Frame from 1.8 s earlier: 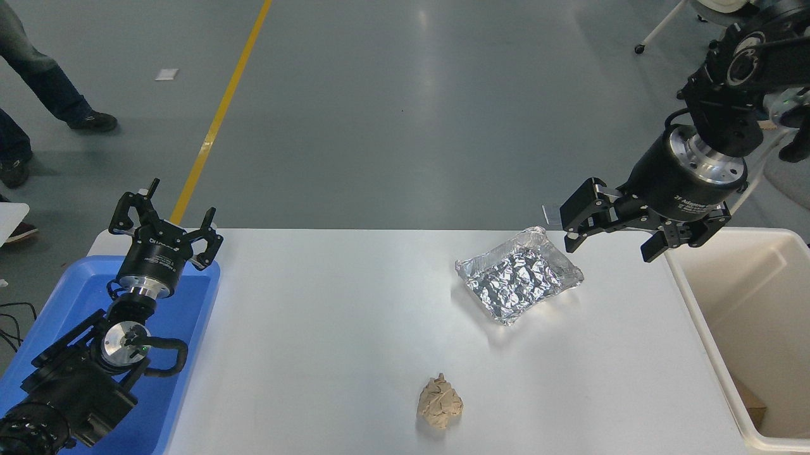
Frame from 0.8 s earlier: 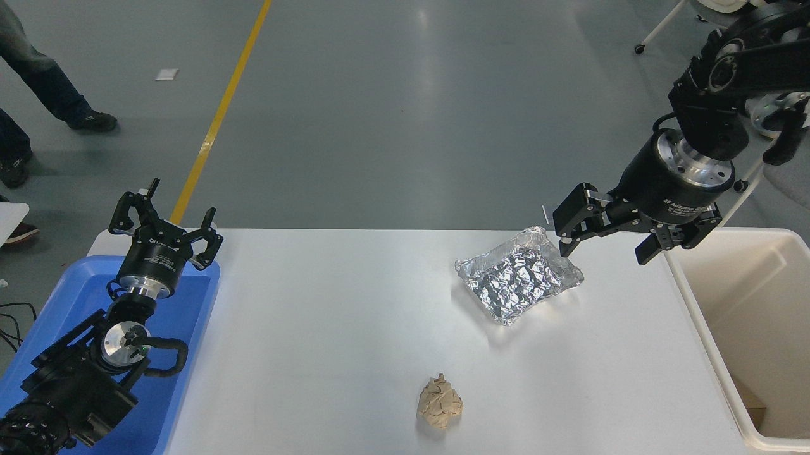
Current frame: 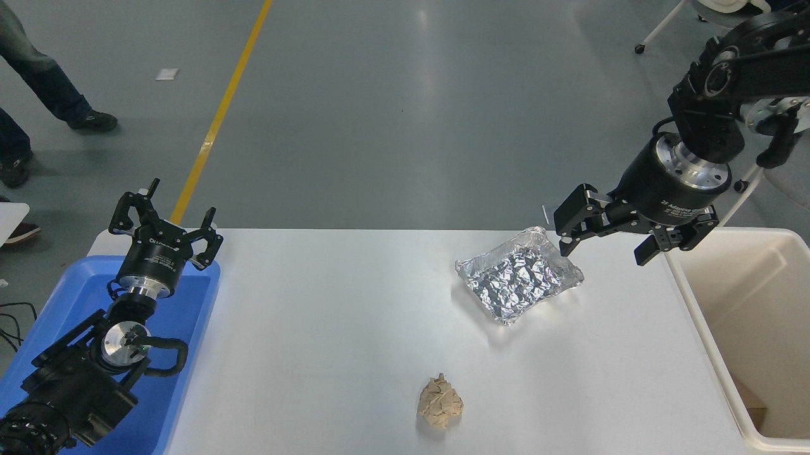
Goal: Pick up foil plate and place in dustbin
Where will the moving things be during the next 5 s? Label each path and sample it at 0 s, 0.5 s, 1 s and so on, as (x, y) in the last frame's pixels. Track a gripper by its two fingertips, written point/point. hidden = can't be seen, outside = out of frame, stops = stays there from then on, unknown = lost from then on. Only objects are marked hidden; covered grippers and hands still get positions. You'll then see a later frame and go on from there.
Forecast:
silver foil plate: (519, 276) (519, 276) (519, 276) (519, 276) (519, 276) (519, 276) (519, 276) (519, 276) (524, 282) (523, 279) (544, 229)
robot's right gripper: (568, 250)/(638, 259) (564, 241)/(633, 252) (552, 256)/(618, 268) (558, 247)/(610, 274) (571, 244)/(611, 280) (548, 267)/(581, 303) (536, 279)/(565, 313) (543, 291)/(561, 311) (552, 310)/(555, 313) (548, 308)/(548, 308) (572, 261)/(572, 261)

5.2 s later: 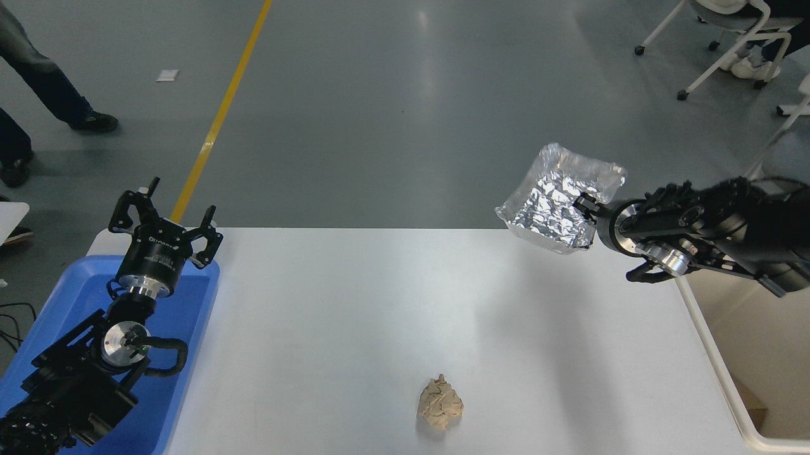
silver foil plate: (561, 197) (594, 127) (634, 109) (724, 121) (798, 176) (806, 253) (797, 323) (785, 346) hidden hidden hidden
robot's right gripper: (590, 229)/(590, 229) (628, 148)/(628, 148) (652, 127)/(652, 127) (758, 133)/(758, 133) outside outside outside outside (803, 270)/outside (646, 168)/(682, 204) (558, 186)/(610, 208)

